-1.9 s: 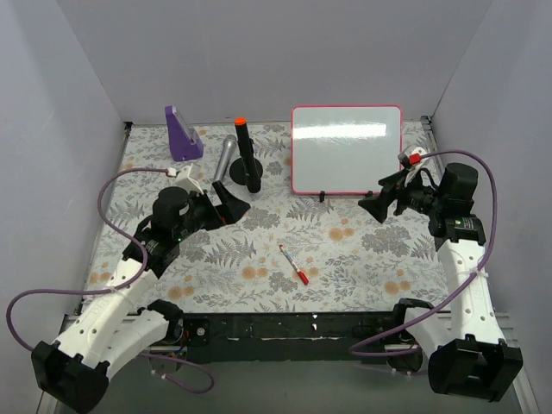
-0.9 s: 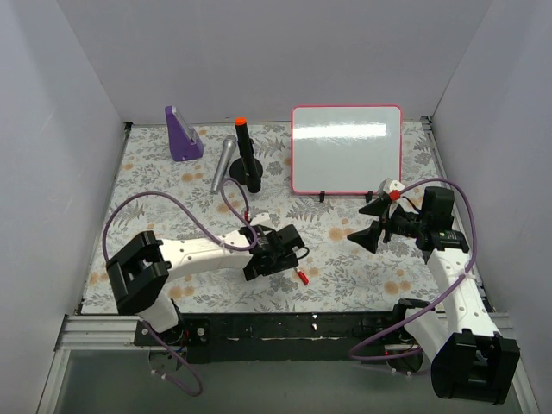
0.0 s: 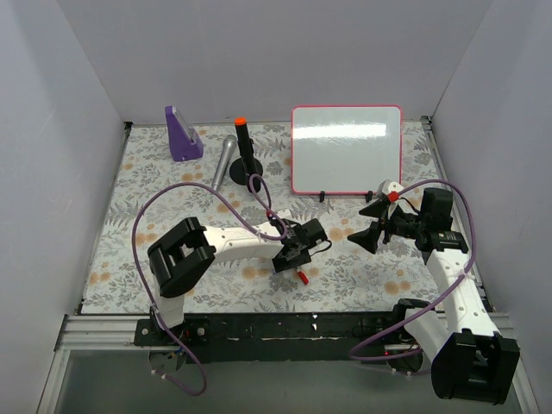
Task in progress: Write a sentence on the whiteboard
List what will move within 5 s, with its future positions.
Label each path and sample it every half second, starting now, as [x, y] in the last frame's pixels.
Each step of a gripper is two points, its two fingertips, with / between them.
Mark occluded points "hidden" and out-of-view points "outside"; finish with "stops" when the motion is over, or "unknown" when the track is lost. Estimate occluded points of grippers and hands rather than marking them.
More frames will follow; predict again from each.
white marker pen: [292, 261] [292, 261] [293, 260] [301, 253] [315, 245] [325, 243] [328, 244] [335, 234] stops
red marker cap: [303, 278] [303, 278] [294, 279] [295, 270] [306, 263] [314, 260] [319, 261] [325, 253] hidden [323, 256] [324, 254]
robot's left gripper: [284, 266]/[298, 261] [288, 265]/[295, 263] [289, 263]/[292, 263] [296, 253]/[300, 254] [312, 240]/[315, 241] [322, 243]/[325, 244] [326, 244]/[329, 245] [301, 239]/[328, 254] [311, 255]/[331, 270] [315, 249]/[324, 256] [323, 256]/[329, 262]
robot's right gripper: [347, 235]/[359, 212] [347, 236]/[358, 212] [346, 238]/[356, 214] [341, 237]/[350, 216] [328, 234]/[338, 225] [326, 233]/[333, 231] [328, 231]/[329, 231] [334, 225]/[335, 225] stops

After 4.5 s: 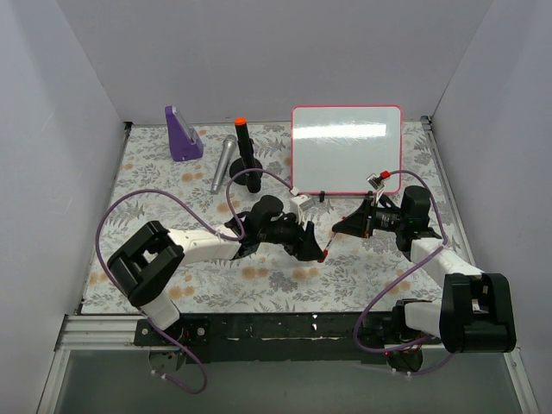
white marker pen: [333, 238] [334, 236] [334, 238] [327, 242] [333, 247] [332, 247] [332, 247] [332, 247] [333, 244] [342, 234] [350, 224]
red marker cap: [323, 256] [324, 254] [324, 256] [312, 260] [316, 262] [316, 263] [315, 263] [315, 262] [310, 259] [280, 242] [248, 224]
robot's left gripper: [316, 249]/[325, 257] [323, 256]/[329, 263] [327, 262]/[328, 263] [314, 265]/[315, 268] [318, 267]/[319, 269] [316, 267]/[317, 270] [315, 267]/[316, 270] [316, 267]/[317, 269] [316, 267]/[317, 269] [298, 271]/[299, 274] [249, 231]/[252, 231]
robot's right gripper: [332, 226]/[333, 226] [332, 226]/[333, 226] [332, 228]/[332, 227] [333, 240]/[330, 225] [323, 259]/[319, 248] [321, 255]/[319, 250] [321, 254]/[319, 249] [322, 255]/[319, 248] [321, 251]/[320, 249] [340, 227]/[339, 225] [345, 221]/[345, 219]

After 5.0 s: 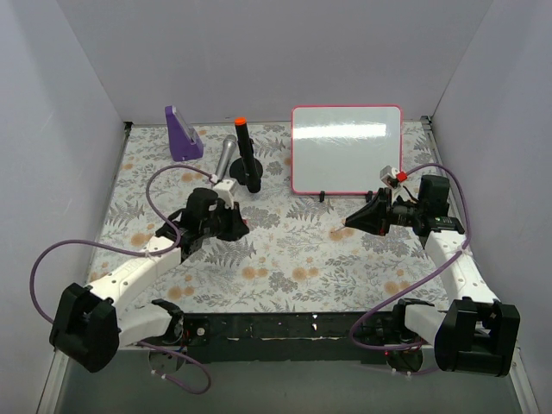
white marker pen: [350, 224] [353, 222] [356, 220] [359, 218] [362, 217] [365, 218] stops
red marker cap: [244, 223] [234, 223] [224, 223] [215, 224] [208, 224] stops
black stand with orange tip: [247, 159] [247, 159] [247, 159] [247, 159] [247, 159] [247, 159] [246, 158] [243, 152] [240, 146] stops
silver microphone: [223, 163] [223, 163] [223, 163] [223, 163] [223, 163] [223, 163] [222, 163] [217, 162] [211, 161] [206, 160] [205, 160]
robot's left gripper: [246, 230]/[249, 230] [214, 232]/[217, 230] [199, 230]/[212, 225] [197, 205]/[223, 200] [260, 193]/[278, 200] [273, 187]/[293, 186] [258, 192]/[278, 192] [244, 184]/[264, 184] [241, 187]/[267, 188] [263, 175]/[285, 175] [278, 161]/[298, 158]
robot's right gripper: [345, 221]/[345, 219] [346, 221]/[346, 219] [347, 220]/[348, 218] [349, 224]/[349, 222] [354, 213]/[354, 211] [361, 215]/[362, 214] stops

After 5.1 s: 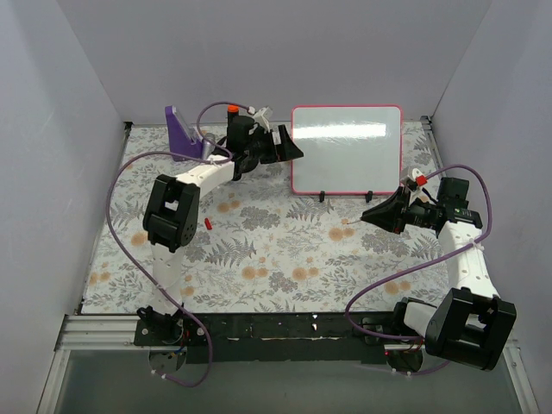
robot's left gripper: [283, 158]/[302, 154] [284, 152]/[301, 148] [295, 153]/[304, 150] [299, 149]/[305, 147] [301, 148]/[304, 146] [305, 144]/[305, 144] [306, 144]/[307, 143] [304, 151]/[306, 150] [307, 148]/[307, 148] [307, 145]/[308, 145] [311, 141]/[311, 141]

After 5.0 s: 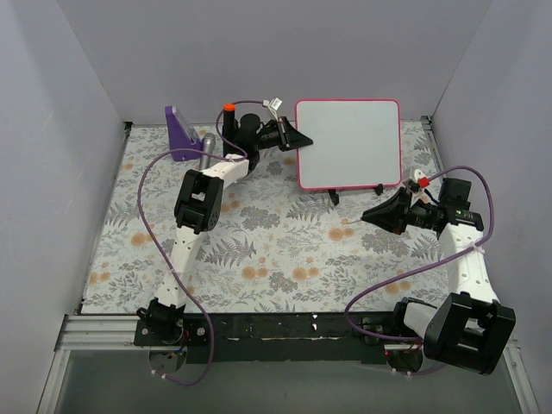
white marker pen: [367, 218] [371, 214] [377, 204] [353, 212] [325, 212] [313, 209] [308, 207] [309, 209] [312, 211] stops
pink-framed whiteboard: [348, 144] [348, 140] [346, 138] [329, 195] [307, 218] [300, 223] [299, 223] [300, 226] stops
robot's left gripper: [311, 141]/[311, 141] [312, 130]/[312, 130] [304, 136]/[305, 136] [286, 202]/[287, 202] [266, 229]/[267, 229] [261, 233]/[262, 233] stops
robot's right gripper: [362, 215]/[363, 212] [363, 217]/[363, 214] [371, 200]/[371, 198] [344, 212]/[344, 209] [312, 222]/[311, 219] [298, 213]/[298, 210] [295, 210]/[295, 207] [297, 214]/[297, 210] [301, 214]/[301, 211] [305, 214]/[305, 211] [306, 214]/[306, 211]

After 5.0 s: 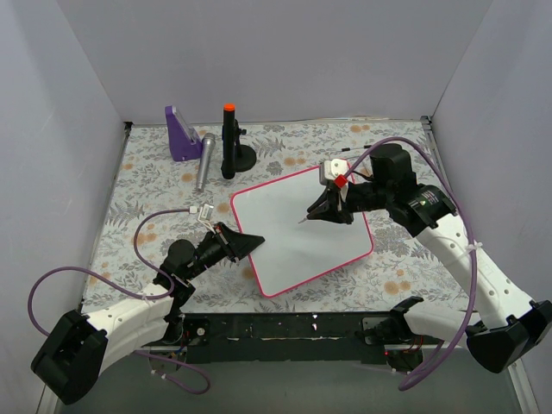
white marker pen: [316, 212] [316, 214] [314, 213] [313, 213] [312, 214] [311, 213] [303, 206] [289, 199] [279, 200] stops
robot's right gripper: [306, 214]/[306, 211] [306, 216]/[306, 213] [305, 215]/[305, 212] [304, 216]/[304, 213] [304, 216]/[304, 213] [304, 216]/[304, 213] [294, 205]/[294, 202] [273, 201]/[273, 198] [268, 200]/[269, 198] [271, 205]/[272, 202] [268, 205]/[269, 202]

